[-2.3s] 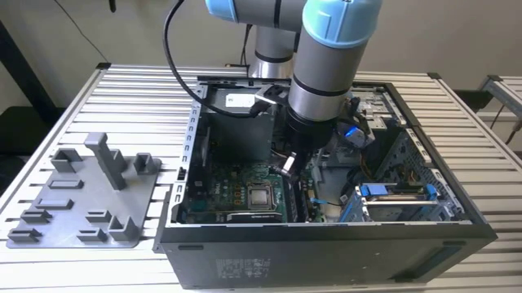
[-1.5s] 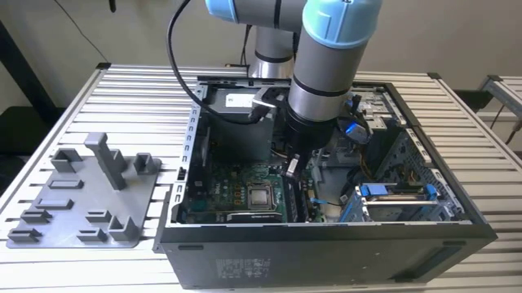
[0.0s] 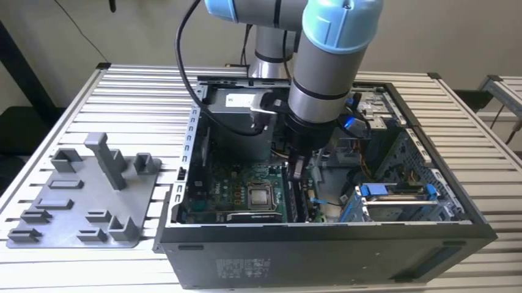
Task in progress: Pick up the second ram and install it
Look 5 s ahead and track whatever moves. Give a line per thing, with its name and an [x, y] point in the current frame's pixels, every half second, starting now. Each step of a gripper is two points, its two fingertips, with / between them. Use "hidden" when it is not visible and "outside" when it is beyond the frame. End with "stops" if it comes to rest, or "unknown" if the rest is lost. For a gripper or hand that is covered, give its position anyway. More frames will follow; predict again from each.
gripper: [294, 178]/[294, 178] [295, 178]/[295, 178] [296, 178]/[296, 178] [296, 180]/[296, 180] [295, 183]/[295, 183] [294, 185]/[294, 185] [296, 179]/[296, 179] [297, 172]/[297, 172] [299, 167]/[299, 167] stops

